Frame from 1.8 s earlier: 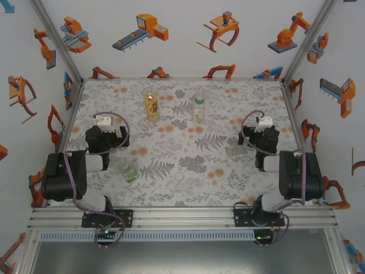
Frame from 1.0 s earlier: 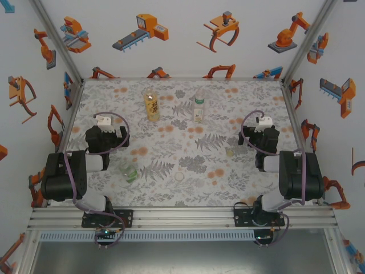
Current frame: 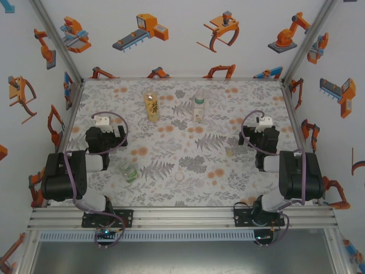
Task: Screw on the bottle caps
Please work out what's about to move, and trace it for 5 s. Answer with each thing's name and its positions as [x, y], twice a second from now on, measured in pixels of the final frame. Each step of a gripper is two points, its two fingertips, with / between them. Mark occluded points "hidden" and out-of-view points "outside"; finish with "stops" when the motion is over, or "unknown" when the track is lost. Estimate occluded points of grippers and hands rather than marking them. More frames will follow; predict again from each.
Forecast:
clear bottle with green label: [199, 107] [199, 107] [199, 107] [199, 107] [199, 107] [199, 107] [200, 107] [208, 106] [206, 113] [200, 118] [198, 114]
robot's left gripper: [107, 128]/[125, 128] [104, 126]/[123, 125] [95, 121]/[116, 117] [88, 128]/[110, 124] [80, 137]/[104, 133] [79, 137]/[103, 133] [82, 134]/[105, 128] [111, 116]/[129, 113] [155, 110]/[167, 120] [185, 111]/[188, 133] [191, 109]/[194, 133]
robot's right gripper: [243, 127]/[261, 127] [247, 123]/[265, 124] [225, 113]/[241, 112] [199, 107]/[214, 104] [191, 99]/[207, 98] [193, 97]/[204, 97] [193, 98]/[204, 97] [196, 99]/[207, 95] [194, 112]/[203, 104] [190, 116]/[194, 105] [192, 115]/[193, 102]

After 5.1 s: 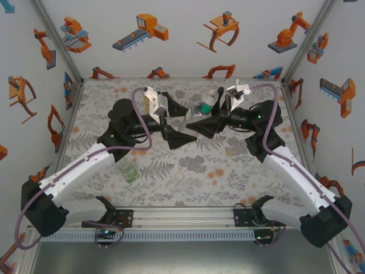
clear bottle with green label: [198, 113] [198, 111] [200, 110] [198, 109] [188, 105] [167, 98] [155, 97] [149, 96] [143, 95] [141, 94] [139, 92]
robot's left gripper: [191, 108]/[194, 131] [199, 108]/[201, 130] [202, 111]/[203, 126] [202, 112]/[203, 126] [191, 107]/[194, 119] [166, 101]/[171, 111] [154, 99]/[161, 108] [146, 100]/[153, 108] [142, 98]/[150, 106] [140, 97]/[148, 104] [138, 95]/[146, 102]
robot's right gripper: [193, 114]/[193, 101] [193, 115]/[193, 102] [195, 112]/[197, 99] [195, 113]/[197, 101] [202, 117]/[210, 101] [212, 118]/[227, 111] [205, 135]/[218, 131] [180, 151]/[193, 146] [172, 159]/[184, 154] [170, 166]/[181, 161] [170, 168]/[180, 163]

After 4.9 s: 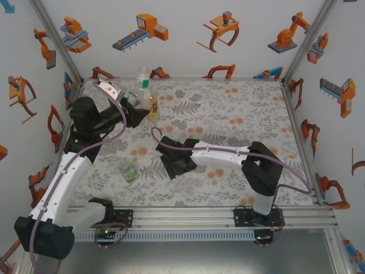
clear bottle with green label: [139, 92] [140, 92] [141, 93] [141, 93] [141, 93] [143, 95] [157, 104] [165, 112] [173, 120] [177, 130] [179, 142]
white bottle cap: [179, 176] [179, 176] [179, 176] [179, 176] [179, 176] hidden hidden hidden hidden hidden [207, 138]
robot's left gripper: [138, 95]/[146, 103] [139, 97]/[147, 103] [139, 97]/[147, 103] [139, 96]/[147, 103] [139, 97]/[147, 104] [141, 98]/[149, 105] [157, 109]/[164, 116] [162, 111]/[167, 120] [167, 118]/[171, 127] [174, 135]/[176, 147] [174, 140]/[175, 153]
robot's right gripper: [170, 168]/[180, 163] [169, 169]/[180, 164] [169, 170]/[179, 165] [170, 170]/[179, 166] [171, 170]/[179, 167] [172, 170]/[179, 167] [180, 154]/[187, 152] [197, 136]/[205, 135] [201, 124]/[208, 124] [206, 123]/[211, 118] [205, 135]/[207, 126]

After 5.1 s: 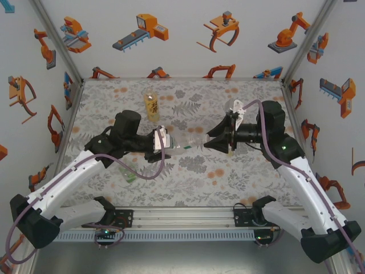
clear bottle with green label: [180, 143] [179, 149] [179, 152] [179, 153] [178, 156] [178, 158] [177, 159] [175, 157] [173, 150] [173, 147] [174, 146]
white bottle cap: [206, 139] [204, 145] [202, 149] [201, 151] [200, 154] [200, 155] [199, 156] [196, 153] [192, 147] [191, 143] [192, 143]
robot's left gripper: [175, 141]/[175, 154] [175, 146]/[174, 159] [175, 149]/[174, 162] [175, 150]/[174, 163] [174, 153]/[173, 166] [174, 155]/[172, 168] [175, 157]/[173, 169] [171, 154]/[170, 167] [167, 148]/[168, 161] [165, 144]/[168, 156] [166, 144]/[169, 156]
robot's right gripper: [205, 136]/[206, 127] [200, 150]/[200, 140] [199, 150]/[199, 139] [197, 152]/[197, 141] [195, 156]/[194, 145] [195, 158]/[194, 147] [195, 159]/[194, 148] [191, 153]/[191, 143] [188, 139]/[192, 135] [194, 132]/[197, 137] [195, 131]/[198, 137]

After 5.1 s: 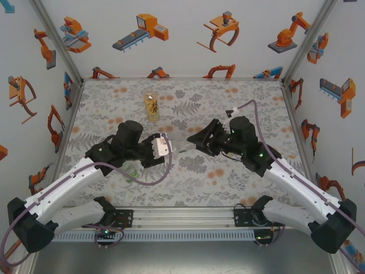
clear bottle with green label: [174, 146] [176, 144] [179, 148] [180, 153] [181, 154] [180, 153] [178, 150] [176, 148] [173, 143] [175, 143] [177, 144]
white bottle cap: [192, 143] [194, 141] [199, 145] [201, 150] [201, 151] [201, 151] [198, 148] [195, 145] [191, 138] [193, 137] [195, 139]
robot's left gripper: [167, 145]/[169, 157] [171, 142]/[173, 154] [174, 145]/[174, 158] [176, 149]/[176, 162] [177, 151]/[176, 163] [177, 151]/[176, 163] [176, 152]/[176, 164] [171, 147]/[172, 160] [167, 142]/[169, 154] [168, 141]/[171, 153] [173, 143]/[174, 156]
robot's right gripper: [195, 130]/[199, 137] [193, 127]/[201, 132] [198, 128]/[207, 120] [200, 158]/[202, 139] [198, 159]/[199, 143] [197, 157]/[198, 143] [196, 155]/[197, 144] [191, 141]/[195, 135] [191, 127]/[196, 130] [192, 125]/[198, 130] [198, 129]/[208, 118]

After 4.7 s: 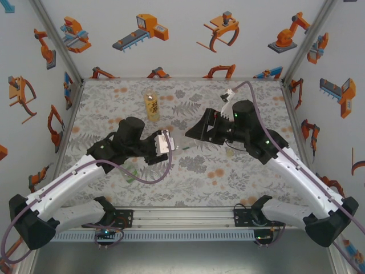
clear bottle with green label: [176, 143] [177, 145] [178, 147] [178, 148] [178, 148] [177, 147] [176, 146] [176, 144] [176, 140] [178, 136] [196, 129]
white bottle cap: [194, 137] [196, 141] [198, 144] [198, 145] [197, 144] [196, 144] [195, 141] [193, 138] hidden hidden hidden
robot's left gripper: [172, 142]/[174, 154] [174, 145]/[175, 158] [175, 146]/[175, 159] [175, 146]/[175, 159] [175, 147]/[175, 159] [173, 144]/[174, 157] [170, 143]/[172, 156] [171, 142]/[173, 154] [174, 139]/[176, 151] [173, 137]/[177, 148] [173, 132]/[177, 150]
robot's right gripper: [191, 122]/[202, 126] [199, 141]/[206, 122] [195, 153]/[195, 134] [194, 152]/[194, 138] [194, 151]/[193, 139] [191, 142]/[194, 133] [192, 128]/[197, 128] [194, 126]/[201, 128] [187, 124]/[195, 127] [186, 122]/[191, 124] [191, 124]/[199, 124]

